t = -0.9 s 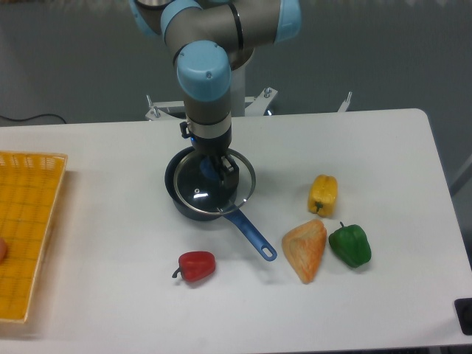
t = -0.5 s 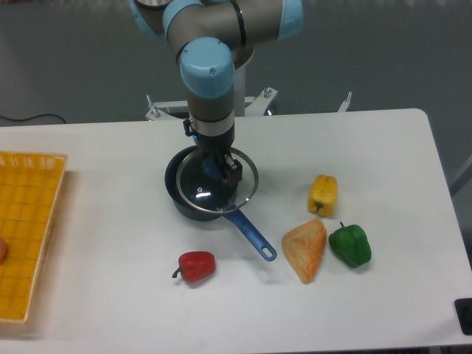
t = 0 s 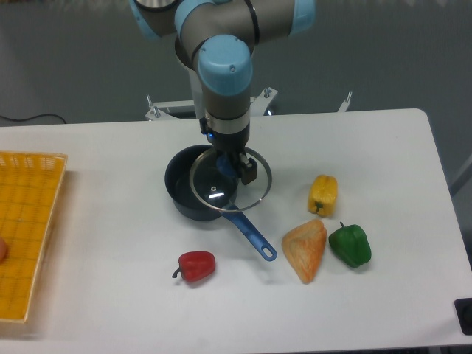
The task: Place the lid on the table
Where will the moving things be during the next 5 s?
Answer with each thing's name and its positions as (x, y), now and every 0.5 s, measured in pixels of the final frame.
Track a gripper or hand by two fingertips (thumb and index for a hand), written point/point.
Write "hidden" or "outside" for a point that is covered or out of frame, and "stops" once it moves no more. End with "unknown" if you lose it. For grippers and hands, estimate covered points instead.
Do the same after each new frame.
glass lid with blue knob: (230, 179) (246, 183) (264, 179) (299, 169) (337, 160) (362, 154) (375, 156) (386, 166) (388, 176) (389, 184) (388, 186)
dark saucepan with blue handle: (207, 190) (207, 190) (207, 190) (207, 190) (207, 190) (207, 190) (206, 190) (202, 191) (197, 216) (193, 244) (194, 255)
human hand: outside outside outside outside outside (262, 281)/(280, 274) (246, 257)/(254, 251) (210, 254)/(221, 250) (197, 293)/(209, 287) (190, 335)/(203, 326) (190, 344)/(203, 336)
gripper: (239, 179)/(225, 161) (255, 183)/(240, 166) (268, 180)/(255, 162) (306, 170)/(294, 152) (342, 161)/(331, 143) (369, 159)/(359, 142) (381, 160)/(370, 143) (392, 170)/(382, 153) (396, 185)/(386, 169) (394, 189)/(384, 172) (392, 191)/(382, 172)

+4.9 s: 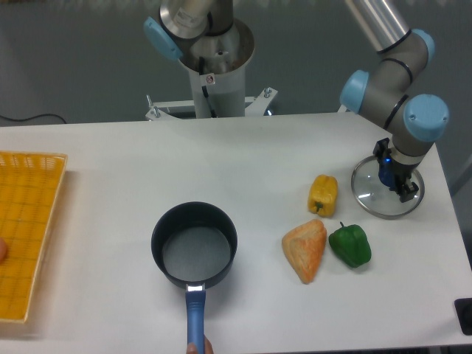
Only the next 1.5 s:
human hand: (191, 344)/(204, 336) (184, 344)/(198, 336) (183, 344)/(197, 333) (181, 344)/(195, 330)
gripper: (392, 190)/(382, 173) (394, 192)/(381, 171) (397, 196)/(379, 166) (398, 199)/(378, 169)

